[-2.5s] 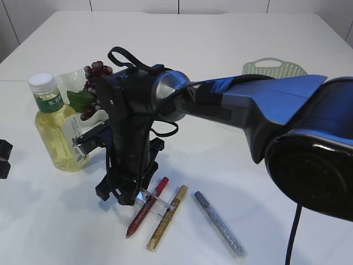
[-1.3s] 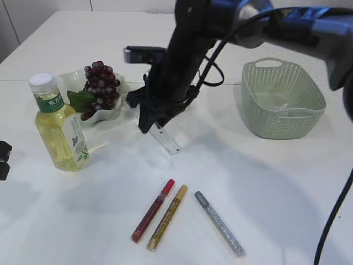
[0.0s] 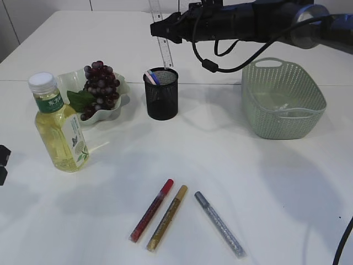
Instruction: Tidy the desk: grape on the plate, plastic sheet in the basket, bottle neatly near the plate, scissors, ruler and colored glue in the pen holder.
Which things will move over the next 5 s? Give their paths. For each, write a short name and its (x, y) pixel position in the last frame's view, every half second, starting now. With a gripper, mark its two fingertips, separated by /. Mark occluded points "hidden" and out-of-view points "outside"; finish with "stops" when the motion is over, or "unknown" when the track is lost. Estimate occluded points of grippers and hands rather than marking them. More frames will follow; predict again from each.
clear plastic ruler: (161, 33) (162, 34) (159, 64) (157, 82) stops
robot's right gripper: (150, 29)/(159, 27) (153, 35)/(161, 32) (148, 49)/(158, 46) (150, 45)/(163, 42) (195, 69)/(212, 67) (211, 132)/(232, 124) (215, 211)/(236, 201) (204, 210)/(225, 201) (201, 218)/(222, 209) (200, 221)/(220, 212) (200, 217)/(219, 208)

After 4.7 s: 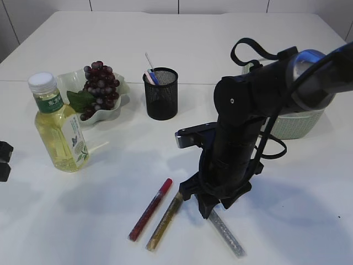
robot's right gripper: (201, 220)/(220, 211) (201, 216)/(220, 206) (201, 217)/(219, 207) (199, 219)/(218, 209) (198, 219)/(217, 209) (200, 221)/(217, 212) (207, 218)/(211, 215) (207, 211)/(208, 210) (196, 212)/(215, 202) (199, 225)/(219, 214) (207, 221)/(212, 218)

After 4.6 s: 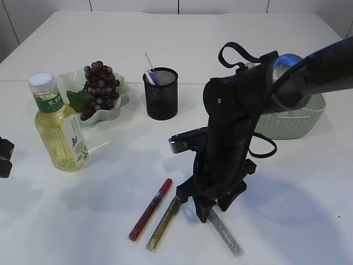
silver glitter glue pen: (217, 224) (219, 222) (209, 152) (192, 87) (167, 48) (165, 49) (163, 81) (162, 87) (162, 87) hidden hidden
robot's left gripper: outside/(8, 171) outside/(8, 171) outside/(8, 171) outside/(6, 174) outside outside outside outside outside outside/(6, 178) outside/(5, 174)
robot's right gripper: (199, 225)/(218, 214) (207, 220)/(212, 217) (205, 163)/(209, 162) (182, 64)/(185, 64) (158, 39)/(161, 39) (157, 39)/(160, 38) (153, 44)/(166, 43) (190, 75)/(204, 73) (186, 99)/(204, 96) (179, 174)/(202, 168) (155, 195)/(181, 198)

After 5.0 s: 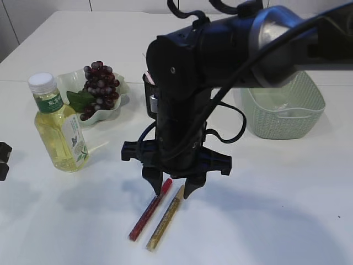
gold glitter glue pen: (167, 218) (167, 218) (167, 218) (167, 218) (167, 218) (172, 216) (176, 215) (180, 161) (183, 90) (179, 35) (167, 40)
robot's right gripper: (155, 195)/(181, 198) (157, 206)/(180, 212) (159, 209)/(181, 215) (159, 208)/(180, 215) (160, 210)/(181, 218) (162, 215)/(182, 222) (175, 216)/(181, 218) (184, 154)/(190, 155) (182, 70)/(186, 71) (170, 27)/(173, 28) (159, 36)/(162, 35)

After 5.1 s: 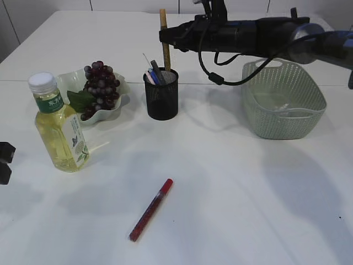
gold glitter glue pen: (165, 44) (164, 88) (164, 88) (164, 88) hidden hidden hidden (164, 88) stops
robot's right gripper: (158, 36)/(161, 35) (155, 40)/(166, 37) (192, 38)/(208, 37) (174, 92)/(195, 90) (137, 179)/(162, 183) (134, 201)/(156, 210) (142, 198)/(162, 207) (141, 205)/(160, 214) (141, 207)/(160, 216) (145, 210)/(160, 217) (151, 214)/(156, 216)

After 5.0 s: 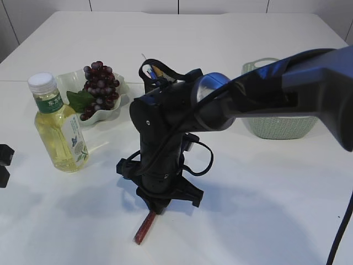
red glitter glue pen: (154, 211) (164, 175) (180, 129) (185, 67) (177, 42) (171, 42) (167, 90) (162, 95) stops
robot's left gripper: outside/(5, 181) outside/(6, 180) outside/(7, 181) outside/(5, 185) outside/(5, 185) outside/(7, 183) outside/(9, 179) outside/(6, 180) outside/(5, 181) outside/(5, 184) outside
robot's right gripper: (151, 214)/(156, 216) (156, 183)/(161, 184) (179, 126)/(183, 127) (180, 59)/(183, 60) (169, 38)/(171, 38) (165, 37)/(167, 37) (159, 45)/(169, 44) (191, 65)/(206, 66) (256, 46)/(277, 44) (298, 66)/(323, 62) outside

